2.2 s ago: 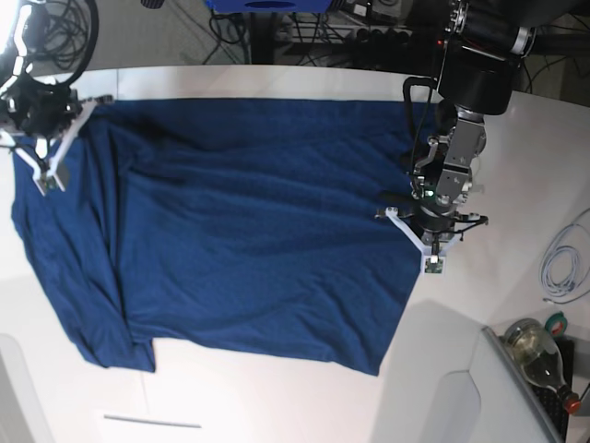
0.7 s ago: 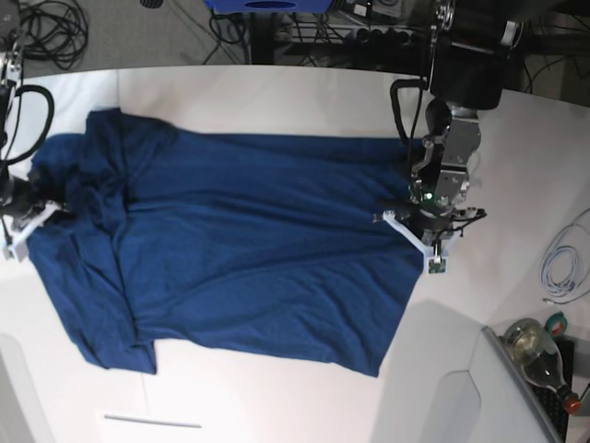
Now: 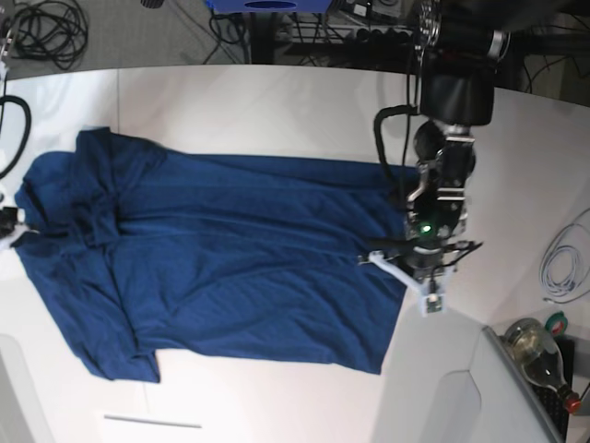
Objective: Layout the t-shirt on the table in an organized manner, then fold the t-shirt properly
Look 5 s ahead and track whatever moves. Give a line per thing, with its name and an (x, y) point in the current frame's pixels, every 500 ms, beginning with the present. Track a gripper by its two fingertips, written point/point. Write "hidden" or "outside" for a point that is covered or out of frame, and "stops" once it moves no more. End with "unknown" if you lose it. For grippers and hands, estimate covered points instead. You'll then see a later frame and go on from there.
blue t-shirt: (218, 256) (220, 256) (222, 256) (223, 256) (223, 251) (222, 240) stops
robot's left gripper: (415, 276)/(414, 276) (506, 171)/(506, 171) (523, 140)/(522, 140) (522, 141)/(522, 141) (520, 134)/(520, 134) (507, 147)/(507, 147) (487, 131)/(454, 141) (471, 140)/(445, 154) (452, 170)/(428, 181) (448, 166)/(435, 172) (451, 165)/(431, 174)
robot's right gripper: (17, 245)/(14, 245) (146, 168)/(113, 183) (164, 165)/(133, 178) (147, 168)/(145, 169) (151, 130)/(149, 130) (151, 105)/(139, 112) (159, 105)/(131, 121) (152, 121)/(116, 139) stops

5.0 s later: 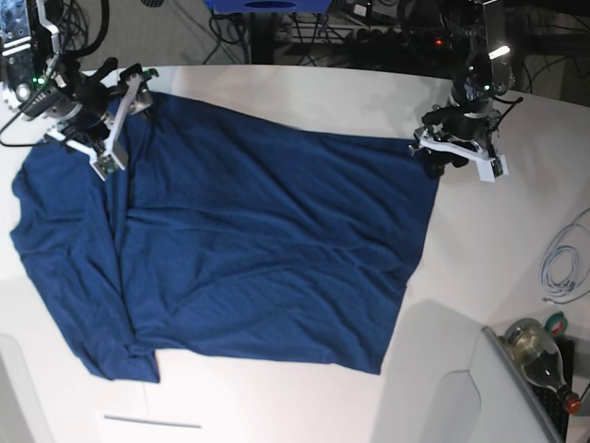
blue t-shirt: (222, 240) (222, 240) (223, 238) (224, 235) (225, 231) (226, 229) stops
robot's left gripper: (451, 165)/(431, 174) (441, 168)/(440, 169) (442, 158)/(441, 158) (441, 132)/(440, 132) (455, 127)/(454, 127) (488, 108)/(465, 118) (470, 95)/(445, 108) (455, 118)/(432, 131) (433, 137)/(432, 137) (439, 126)/(438, 126) (440, 127)/(439, 127)
robot's right gripper: (151, 122)/(116, 140) (151, 122)/(115, 140) (152, 125)/(116, 143) (151, 136)/(115, 152) (151, 136)/(115, 151) (151, 134)/(116, 150) (151, 135)/(115, 150) (151, 134)/(116, 150) (71, 145)/(37, 145) (93, 108)/(62, 108) (91, 117)/(60, 118)

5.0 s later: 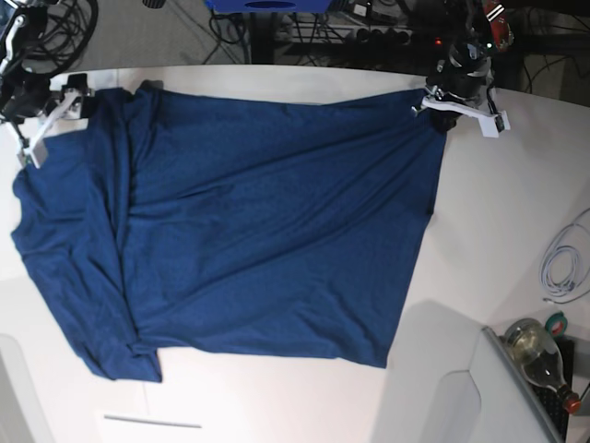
blue t-shirt: (227, 226) (229, 219) (232, 213) (233, 210) (233, 214) (232, 220) (230, 228) (228, 235) stops
robot's left gripper: (440, 127)/(439, 127) (441, 124)/(440, 124) (454, 125)/(453, 125) (450, 103)/(450, 103) (451, 136)/(450, 136) (436, 170)/(435, 170) (429, 181)/(429, 182) (446, 185)/(446, 185) (437, 189)/(437, 189) (457, 195)/(439, 205) (464, 171)/(445, 182)
robot's right gripper: (91, 117)/(60, 118) (98, 105)/(86, 105) (54, 86)/(52, 86) (67, 67)/(66, 67) (63, 114)/(61, 114) (80, 166)/(78, 166) (98, 184)/(97, 184) (99, 205)/(98, 205) (114, 207)/(113, 207) (132, 194)/(100, 198) (129, 182)/(96, 189)

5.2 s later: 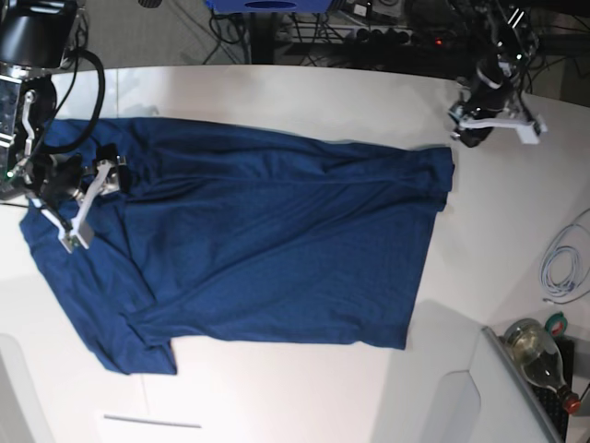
robot's left gripper: (482, 129)/(469, 144) (447, 141)/(433, 155) (436, 153)/(435, 154) (436, 192)/(435, 193) (413, 220)/(412, 221) (471, 198)/(441, 228) (473, 156)/(446, 184) (428, 180)/(427, 181) (433, 179)/(432, 180) stops
robot's right gripper: (127, 189)/(92, 198) (126, 190)/(92, 199) (126, 190)/(92, 199) (126, 191)/(92, 200) (126, 189)/(92, 198) (128, 172)/(93, 182) (129, 178)/(93, 188) (50, 153)/(21, 140) (54, 130)/(35, 110) (74, 138)/(49, 121) (76, 131)/(64, 124)

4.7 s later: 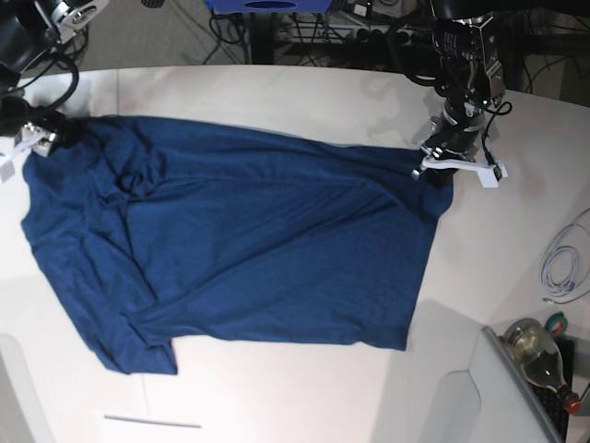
blue t-shirt: (228, 236) (231, 233) (234, 225) (230, 259) (223, 319) (217, 356) (221, 298) (225, 240) (227, 206) (227, 203) (230, 196)
robot's left gripper: (436, 179)/(435, 180) (435, 161)/(434, 162) (460, 169)/(459, 170) (430, 247)/(429, 248) (395, 396)/(394, 397) outside (423, 210)/(421, 211) (435, 152)/(433, 152) (445, 145)/(443, 146) (443, 125)/(441, 125) (440, 106)/(439, 107)
robot's right gripper: (78, 139)/(53, 122) (71, 124)/(70, 123) (25, 149)/(24, 149) (49, 239)/(48, 239) (43, 391)/(42, 390) outside (2, 178)/(1, 178) (34, 115)/(33, 115) (43, 102)/(42, 102) (32, 107)/(32, 107) (38, 102)/(35, 101)

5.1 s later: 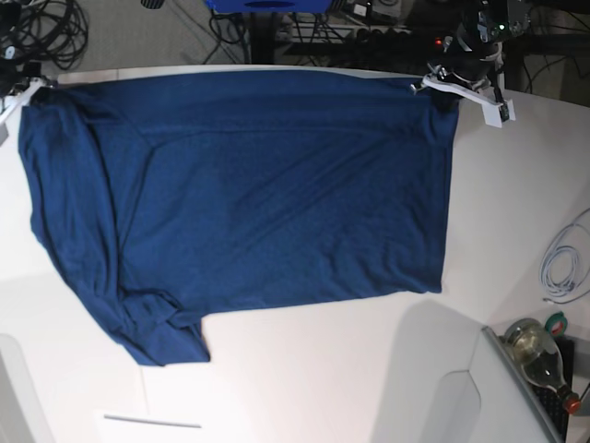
robot's left gripper: (440, 106)/(439, 106) (493, 92)/(475, 104) (457, 175)/(457, 175) (450, 199)/(450, 199) (454, 217)/(454, 217) (502, 179)/(502, 179) (522, 139)/(522, 139) (517, 131)/(517, 131) stops
robot's right gripper: (44, 101)/(32, 99) (17, 119)/outside (46, 203)/(45, 203) (45, 188)/(44, 188) (43, 173)/(42, 173) (87, 137)/(51, 157) (90, 118)/(58, 133) (72, 125)/(71, 125) (61, 161)/(60, 161) (72, 176)/(71, 177) (85, 176)/(84, 177)

